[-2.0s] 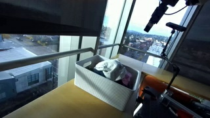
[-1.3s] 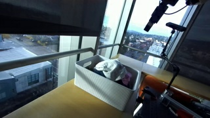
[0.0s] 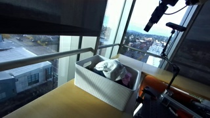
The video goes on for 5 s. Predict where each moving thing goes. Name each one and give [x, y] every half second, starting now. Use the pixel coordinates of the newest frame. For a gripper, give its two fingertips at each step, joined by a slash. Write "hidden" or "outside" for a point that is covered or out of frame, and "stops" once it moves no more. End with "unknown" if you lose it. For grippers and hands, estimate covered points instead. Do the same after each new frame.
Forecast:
white garment: [111, 69] [111, 69] [111, 69] [111, 69] [111, 69] [111, 71] [110, 74] [112, 65] [115, 46] [115, 14] hidden
bright pink cloth: [125, 78] [125, 78] [125, 78] [125, 78] [125, 78] [125, 79] [124, 81] [125, 74] [129, 60] [132, 33] hidden
dark teal garment: [108, 77] [108, 77] [108, 77] [108, 77] [108, 77] [108, 78] [108, 79] [109, 76] [111, 70] [100, 53] [79, 46]
gripper: [147, 27]/[146, 31] [135, 23]/[133, 26] [121, 25]/[116, 26] [114, 41]/[108, 43] [117, 57]/[112, 60] [116, 69]/[111, 73] [114, 75]/[111, 78] [115, 72]/[114, 73] [121, 45]/[120, 46] outside outside

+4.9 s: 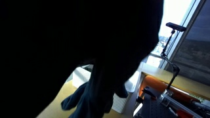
white garment: hidden [53, 38] [82, 43] [79, 83] [69, 114] stops
bright pink cloth: hidden [123, 17] [118, 49] [114, 103] [82, 113] stops
cream woven cloth: hidden [103, 75] [103, 75] hidden [103, 75] [103, 75] [103, 76] [103, 77] [103, 77] [103, 68] [96, 39]
purple checkered garment: hidden [114, 85] [114, 85] hidden [114, 85] [114, 85] [114, 85] [114, 85] [114, 85] [112, 78] [103, 57]
gripper: outside outside [97, 4]/[96, 2] [96, 38]/[95, 40] [106, 26]/[102, 25] [113, 40]/[110, 43] [107, 61]/[105, 66] [106, 76]/[104, 82] [104, 78]/[103, 83] [107, 66]/[107, 68] [108, 36]/[107, 36]

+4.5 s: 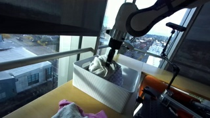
cream woven cloth: [103, 68] [96, 37] [89, 6] hidden [75, 39] [79, 63] [76, 92] [74, 108] stops
purple checkered garment: [112, 78] [103, 55] [93, 32] [55, 51] [75, 71] [79, 90] [70, 104] [64, 110] stops
gripper: [108, 65]/[107, 66] [108, 33]/[107, 34] outside outside [84, 0]/[82, 0] [89, 45]/[88, 49] [90, 41]/[88, 51] [105, 26]/[103, 30] [114, 50]/[112, 55] [111, 75]/[109, 82] [108, 84]/[106, 92]

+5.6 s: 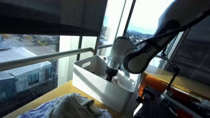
pale peach garment: [111, 85] [106, 79] [98, 56] [68, 62] [77, 86] [77, 108] stops
gripper: [106, 86]/[105, 89] [108, 70]/[108, 70] [105, 33]/[105, 33] outside [87, 44]/[87, 45] [93, 43]/[92, 50] [111, 47]/[108, 53] [111, 67]/[108, 74] [106, 77]/[104, 85] [104, 82]/[102, 89] [100, 81]/[99, 84]

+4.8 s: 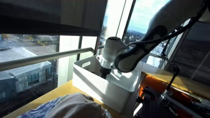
purple checkered garment: [64, 110] [64, 110] [64, 110] [64, 110] [64, 110] [62, 110] [60, 109] stops
pale peach garment: [77, 108] [77, 108] [77, 108] [80, 112] [83, 115] [81, 112] [79, 109] [78, 106] stops
small grey-green cloth: hidden [99, 74] [94, 49] hidden hidden hidden hidden [86, 111] stops
gripper: [102, 82]/[101, 87] [99, 74]/[98, 74] [91, 50]/[91, 50] [75, 85]/[75, 88] outside [79, 112]/outside [85, 57]/[78, 67] [104, 41]/[101, 45] [99, 52]/[96, 57] [92, 64]/[89, 70] [88, 72]/[85, 79]

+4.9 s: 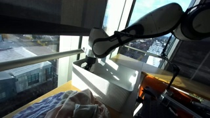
red plush radish: [87, 77] [86, 77] [85, 74] [82, 59] [80, 54] [86, 78] [91, 101] [86, 111] [88, 106] [90, 102] [90, 102]
gripper: [88, 72]/[85, 78] [87, 74]/[85, 78] [86, 72]/[85, 73] [85, 57]/[84, 58] [84, 38]/[83, 39] [92, 67]/[92, 70] [99, 85]/[99, 88] [89, 102]/[90, 105] [93, 90]/[93, 96] [89, 69]/[88, 81] [92, 58]/[91, 73]

